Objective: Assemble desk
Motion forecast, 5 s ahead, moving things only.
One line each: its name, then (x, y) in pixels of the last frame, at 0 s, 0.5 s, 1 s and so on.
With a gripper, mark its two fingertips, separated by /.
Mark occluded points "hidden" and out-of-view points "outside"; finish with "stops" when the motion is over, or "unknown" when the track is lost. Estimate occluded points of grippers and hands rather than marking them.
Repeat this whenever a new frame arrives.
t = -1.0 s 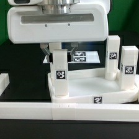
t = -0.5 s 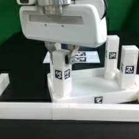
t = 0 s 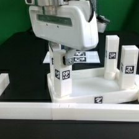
gripper: (60, 60)/(67, 63) (54, 60)/(75, 64) (48, 63)/(76, 63) (47, 65)/(75, 62) (49, 65)/(72, 61) (54, 64)/(67, 63) (55, 63)/(67, 64) (58, 62)/(67, 65) (56, 61)/(71, 66) (49, 63)/(76, 65) (49, 65)/(78, 63)

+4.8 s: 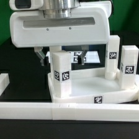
gripper: (48, 65)/(77, 64) (50, 65)/(78, 61) (57, 64)/(68, 62) (55, 64)/(68, 63) (55, 63)/(67, 64) (57, 62)/(67, 65) (52, 62)/(76, 66) (51, 65)/(81, 64) (51, 66)/(78, 62) (56, 66)/(72, 62) (57, 65)/(69, 63)

